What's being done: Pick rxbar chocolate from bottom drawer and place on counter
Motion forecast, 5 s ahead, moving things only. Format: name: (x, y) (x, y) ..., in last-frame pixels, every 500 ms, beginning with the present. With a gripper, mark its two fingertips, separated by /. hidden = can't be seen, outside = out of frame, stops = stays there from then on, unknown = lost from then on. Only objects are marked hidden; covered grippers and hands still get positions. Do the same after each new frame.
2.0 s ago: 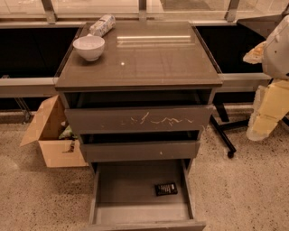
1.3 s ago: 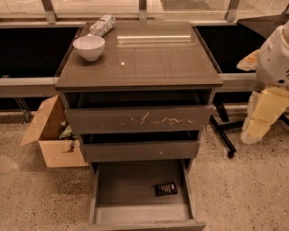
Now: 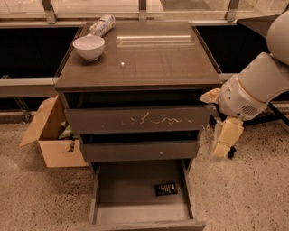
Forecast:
robot gripper: (200, 99)/(216, 159) (189, 115)/(204, 172) (177, 131)/(192, 184) (169, 143)/(184, 194) (167, 148)/(182, 197) (163, 161)/(176, 207) (161, 171)/(173, 214) (161, 175)/(172, 216) (161, 179)/(172, 219) (167, 182)/(175, 219) (168, 183)/(176, 219)

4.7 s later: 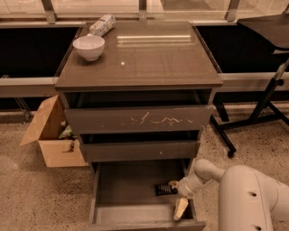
black rxbar chocolate bar: (166, 189) (166, 189) (166, 189) (166, 189) (166, 189) (166, 189) (166, 189) (166, 190) (166, 192) (166, 195) (168, 195)
robot gripper: (168, 183)/(176, 219) (168, 183)/(176, 219) (167, 181)/(174, 216) (165, 179)/(172, 212) (163, 176)/(169, 208) (162, 177)/(167, 208) (161, 179)/(165, 208) (160, 181)/(162, 205) (159, 186)/(161, 201) (160, 190)/(161, 198) (162, 190)/(163, 194)

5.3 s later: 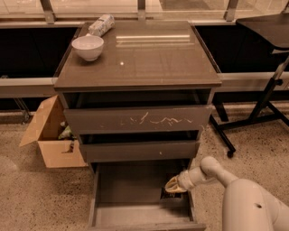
black rxbar chocolate bar: (171, 193) (173, 186) (171, 186) (170, 187) (169, 187) (167, 188) (162, 192) stops
robot gripper: (165, 187)/(167, 191) (168, 183)/(170, 186) (166, 182)/(167, 186) (165, 182)/(167, 186) (165, 182)/(166, 186) (164, 178)/(168, 190) (163, 167)/(174, 201) (162, 167)/(175, 203) (158, 170)/(172, 206) (154, 174)/(167, 209) (152, 179)/(163, 213)

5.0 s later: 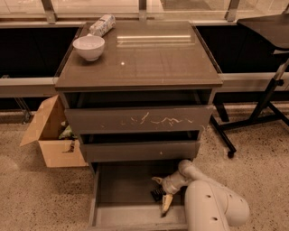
black rxbar chocolate bar: (162, 192) (162, 192) (162, 192) (162, 192) (161, 192) (163, 191) (167, 188) (170, 185) (174, 176) (176, 169) (174, 166)
robot gripper: (152, 179)/(163, 213) (155, 179)/(165, 214) (158, 180)/(165, 211) (158, 182)/(163, 205) (158, 186)/(161, 198) (159, 185)/(162, 196) (163, 182)/(166, 194) (166, 179)/(169, 192) (170, 170)/(172, 183) (172, 162)/(174, 176) (170, 160)/(172, 173)

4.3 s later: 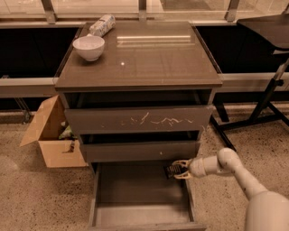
black rxbar chocolate bar: (176, 170) (174, 167) (173, 165) (171, 164) (171, 165) (173, 161) (176, 149) (186, 121) (190, 111) (189, 90) (191, 65)
robot gripper: (173, 163)/(174, 176) (171, 161)/(172, 174) (169, 158)/(171, 172) (167, 157)/(169, 171) (167, 157)/(169, 171) (169, 153)/(171, 168) (173, 141)/(174, 157) (183, 112)/(183, 130) (186, 102)/(185, 120) (185, 81)/(184, 99) (187, 55)/(185, 76)

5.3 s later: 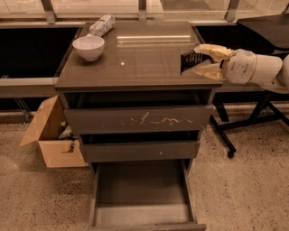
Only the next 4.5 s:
black rxbar chocolate bar: (196, 60) (189, 53) (177, 40) (170, 36) (166, 36) (165, 38) (165, 41) (168, 44) (171, 50) (170, 60)
robot gripper: (194, 49)/(190, 70) (187, 43)/(184, 65) (174, 30)/(173, 52) (166, 26)/(165, 47) (162, 26)/(161, 47) (161, 28)/(160, 48) (162, 31)/(160, 50) (166, 35)/(163, 53) (168, 39)/(166, 57) (184, 22)/(174, 69)

